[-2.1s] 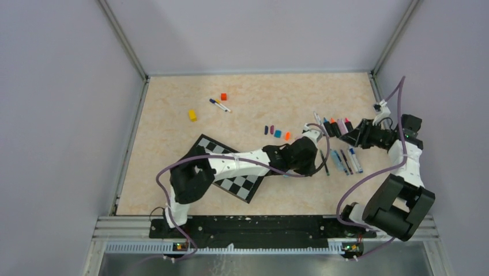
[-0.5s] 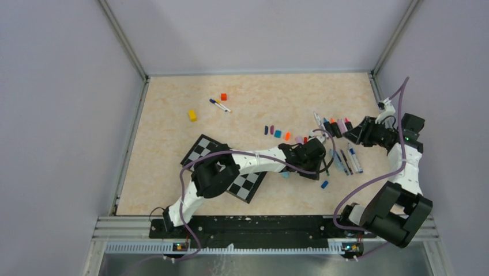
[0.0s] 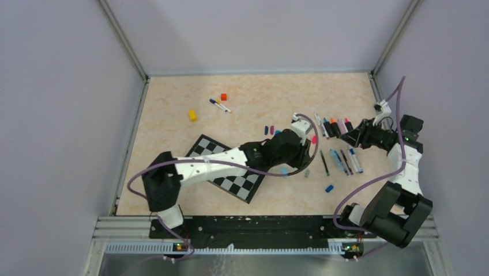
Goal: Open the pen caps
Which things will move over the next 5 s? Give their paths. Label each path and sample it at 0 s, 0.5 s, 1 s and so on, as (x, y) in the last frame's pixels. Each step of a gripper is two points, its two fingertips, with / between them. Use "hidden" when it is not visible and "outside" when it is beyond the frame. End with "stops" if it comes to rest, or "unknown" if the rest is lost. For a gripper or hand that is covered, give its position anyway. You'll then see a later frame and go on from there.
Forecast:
bright blue pen cap: (329, 188) (328, 187) (328, 187) (328, 187) hidden hidden hidden hidden (315, 174) stops
robot's left gripper: (303, 155)/(309, 159) (254, 142)/(274, 153) (234, 142)/(254, 150) (230, 141)/(251, 148) (229, 143)/(249, 149) (228, 143)/(249, 149) (228, 143)/(248, 149) (228, 140)/(248, 145) (225, 121)/(243, 121) (217, 112)/(228, 105) (216, 110)/(221, 107)
robot's right gripper: (341, 136)/(346, 135) (334, 153)/(338, 147) (325, 178)/(322, 167) (330, 189)/(326, 183) (329, 190)/(327, 186) (323, 185)/(321, 183) (317, 175)/(313, 171) (312, 169)/(308, 162) (320, 143)/(327, 135) stops

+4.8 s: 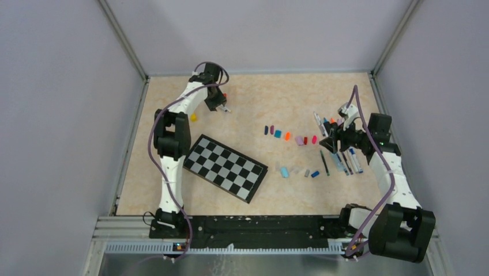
white pen with blue tip: (221, 107) (221, 107) (220, 107) (218, 108) (210, 118) (206, 125) (221, 121) (252, 133) (275, 129) (280, 132) (285, 135)
dark blue pen cap: hidden hidden hidden hidden hidden hidden (221, 108) (251, 119) (274, 115) (281, 118) (286, 120)
robot's left gripper: (217, 110)/(223, 106) (216, 108)/(220, 105) (217, 107)/(220, 105) (216, 109)/(218, 108) (209, 119)/(209, 119) (207, 125)/(207, 125) (221, 121)/(221, 121) (255, 135)/(255, 135) (278, 130)/(278, 130) (284, 133)/(284, 133) (286, 136)/(286, 136)
robot's right gripper: (320, 141)/(329, 135) (321, 142)/(329, 136) (321, 142)/(329, 136) (321, 142)/(329, 136) (321, 142)/(330, 136) (321, 142)/(329, 136) (316, 147)/(322, 139) (297, 146)/(299, 135) (287, 142)/(287, 136) (287, 138)/(288, 132) (285, 133)/(285, 129)

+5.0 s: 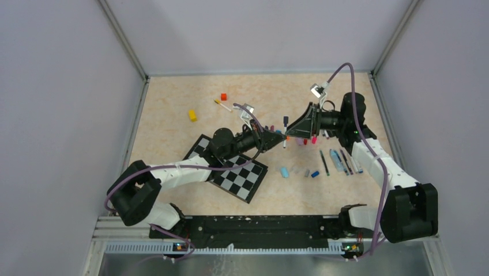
white pen with blue tip: (285, 135) (286, 136) (286, 136) (292, 148) (297, 160) (298, 163) (297, 165) (296, 166) (295, 167) (309, 163) (341, 153)
dark blue pen cap: (286, 120) (287, 121) (287, 121) (291, 136) (296, 149) (296, 152) (286, 136) (273, 113) (261, 90) (249, 101) (248, 139)
robot's left gripper: (286, 136)/(286, 136) (287, 137)/(287, 137) (287, 136)/(288, 137) (271, 130)/(279, 144) (281, 139)/(288, 150) (287, 140)/(292, 149) (294, 148)/(298, 154) (299, 149)/(299, 149) (274, 98)/(274, 98) (249, 101)/(249, 101) (248, 134)/(248, 134)
robot's right gripper: (285, 132)/(285, 129) (283, 130)/(283, 128) (282, 131)/(282, 131) (289, 147)/(289, 147) (294, 158)/(294, 157) (294, 161)/(294, 161) (293, 160)/(293, 160) (294, 159)/(294, 159) (290, 161)/(290, 160) (307, 156)/(307, 156) (336, 150)/(336, 150)

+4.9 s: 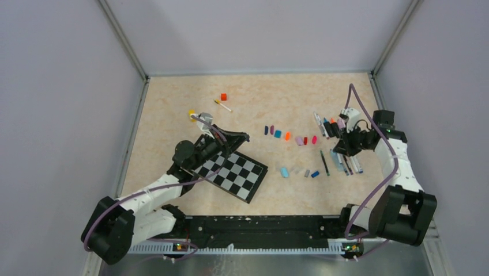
white pen with blue tip: (339, 153) (356, 153) (364, 153) stops
dark blue pen cap: (248, 139) (250, 142) (251, 143) (251, 144) (253, 146) (268, 153) (300, 172) hidden hidden hidden (328, 185)
robot's left gripper: (248, 134)/(248, 134) (251, 138)/(251, 138) (251, 139)/(251, 139) (251, 140)/(251, 140) (252, 141)/(252, 141) (271, 149)/(271, 149) (309, 171)/(309, 171) (323, 181)/(323, 181) (325, 181)/(325, 182) (324, 177)/(328, 180) (318, 171)/(322, 175)
robot's right gripper: (334, 149)/(335, 149) (356, 148)/(356, 148) (361, 150)/(362, 150) (356, 152)/(361, 151) (358, 148)/(363, 147) (349, 138)/(354, 137) (338, 142)/(342, 141) (342, 137)/(347, 136) stops

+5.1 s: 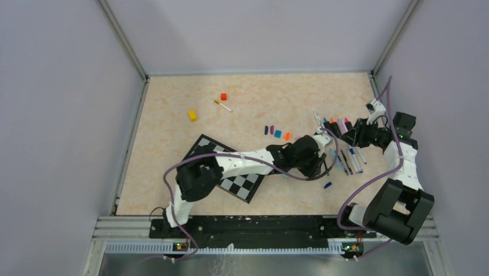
white pen with yellow tip: (225, 107) (225, 107) (225, 107) (225, 107) (225, 107) (221, 109) (217, 112) (212, 115) hidden (235, 124) (270, 134)
yellow pen cap: (217, 102) (217, 102) hidden hidden hidden hidden hidden hidden hidden (235, 111) (271, 121)
robot's left gripper: (315, 168)/(320, 172) (253, 116)/(271, 120) (226, 105)/(243, 100) (215, 108)/(224, 104) (219, 103)/(224, 101) (220, 106)/(223, 105) (213, 117)/(214, 117) (213, 117)/(213, 117) (214, 117)/(214, 117) (237, 125)/(237, 125) (273, 137)/(273, 137)
robot's right gripper: (341, 136)/(345, 136) (340, 137)/(344, 136) (339, 139)/(343, 139) (338, 140)/(343, 139) (338, 140)/(343, 140) (338, 140)/(343, 140) (338, 140)/(343, 139) (339, 140)/(343, 139) (337, 140)/(341, 139) (322, 145)/(325, 141) (299, 134)/(300, 130)

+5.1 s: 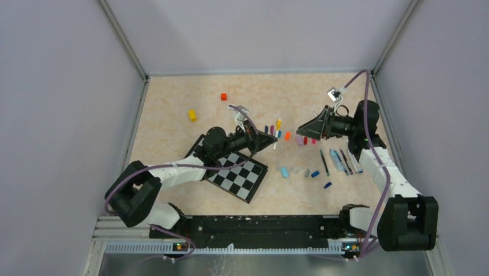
white pen with yellow tip: (277, 136) (282, 136) (288, 136) (290, 142) (291, 150) (292, 156) (292, 156) (292, 155) (292, 153) (294, 151) (300, 151)
yellow pen cap: (279, 123) (284, 123) (289, 123) (290, 129) (289, 137) (289, 143) (290, 144) (290, 144) (284, 130) (267, 101) (255, 92)
robot's left gripper: (277, 138)/(277, 138) (288, 138)/(288, 138) (290, 138)/(290, 138) (291, 138)/(292, 138) (272, 128)/(284, 139) (283, 135)/(289, 140) (293, 140)/(296, 142) (295, 141)/(295, 141) (294, 134)/(294, 134) (252, 67)/(252, 67) (258, 108)/(258, 108)
robot's right gripper: (296, 131)/(298, 128) (291, 130)/(291, 129) (288, 131)/(289, 130) (287, 131)/(287, 131) (287, 145)/(287, 144) (287, 152)/(287, 152) (287, 152)/(287, 152) (287, 153)/(287, 151) (287, 151)/(287, 151) (286, 154)/(286, 154) (302, 148)/(302, 148)

